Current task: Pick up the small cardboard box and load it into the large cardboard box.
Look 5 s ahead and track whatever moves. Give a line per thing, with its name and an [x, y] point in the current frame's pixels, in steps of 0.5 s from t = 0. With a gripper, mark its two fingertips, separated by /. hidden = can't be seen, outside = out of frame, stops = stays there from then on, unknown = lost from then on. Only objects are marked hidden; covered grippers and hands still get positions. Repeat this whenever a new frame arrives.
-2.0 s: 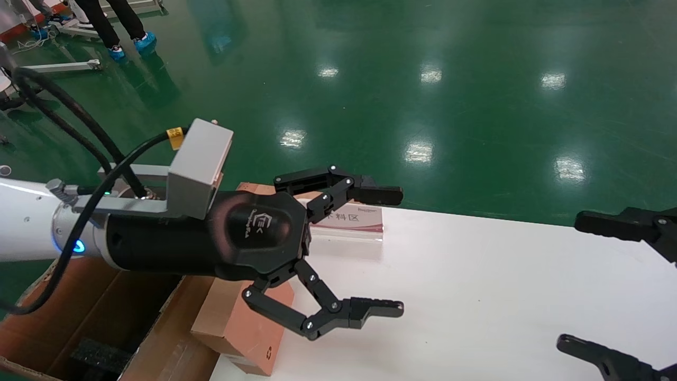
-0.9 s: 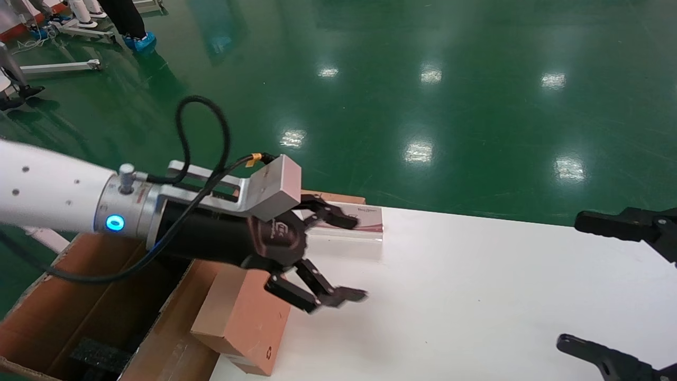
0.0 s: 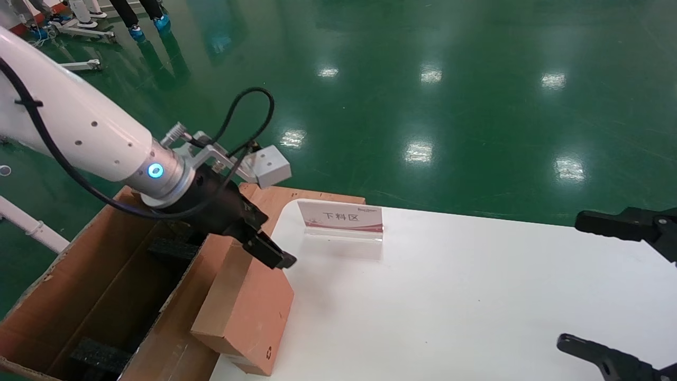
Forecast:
small cardboard box: [244, 304] [244, 304] [244, 304] [242, 304] [244, 304] [244, 304] [244, 304] [244, 304] [242, 304] [237, 283] [180, 201]
robot's left gripper: [298, 263]/[282, 227] [275, 259]/[254, 226] [257, 271]/[233, 238] [253, 272]/[228, 240] [262, 273]/[237, 242] [262, 276]/[237, 246] [261, 285]/[236, 255] [262, 285]/[236, 255] [259, 282]/[238, 257] [255, 260]/[243, 246] [227, 149]/[218, 141]
robot's right gripper: [564, 347]/[576, 219] [564, 347]/[576, 219] [564, 347]/[576, 219] [564, 347]/[576, 219] [564, 347]/[576, 219] [565, 347]/[576, 219] [565, 346]/[577, 219] [564, 346]/[576, 219] [557, 333]/[568, 225] [544, 302]/[551, 243] [541, 279]/[543, 261]

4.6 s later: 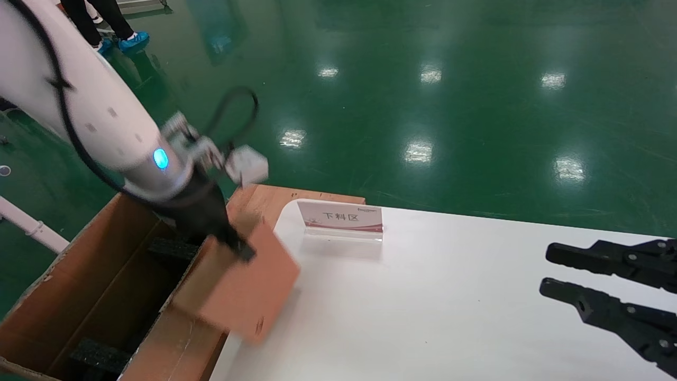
small cardboard box: [236, 278] [166, 181] [116, 149] [93, 213] [74, 265] [73, 268] [71, 270] [73, 278] [76, 296] [80, 304] [81, 305]
robot's left gripper: [254, 245]/[244, 233] [209, 130]/[200, 121] [124, 143]/[114, 134] [91, 211]/[82, 202] [105, 242]/[97, 234] [105, 247]/[97, 240] [101, 247]/[94, 240] [99, 255]/[93, 248] [89, 273]/[83, 267] [85, 284]/[79, 277] [87, 286]/[77, 275]
robot's right gripper: [542, 296]/[549, 247] [541, 276]/[542, 264] [541, 273]/[542, 267] [541, 281]/[543, 260] [545, 307]/[553, 240] [558, 336]/[570, 224] [565, 346]/[576, 219] stops

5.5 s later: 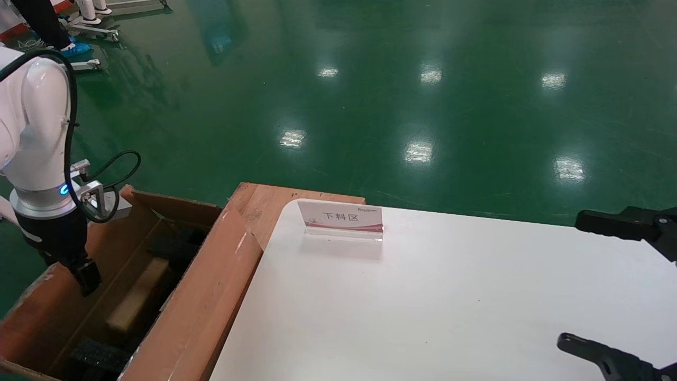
robot's left gripper: [92, 289]/[72, 268] [125, 263]/[105, 234] [190, 245]/[177, 213] [259, 267]/[252, 230] [337, 301]/[336, 254] [394, 321]/[395, 258] [409, 318]/[411, 232] [399, 310]/[401, 216] stops

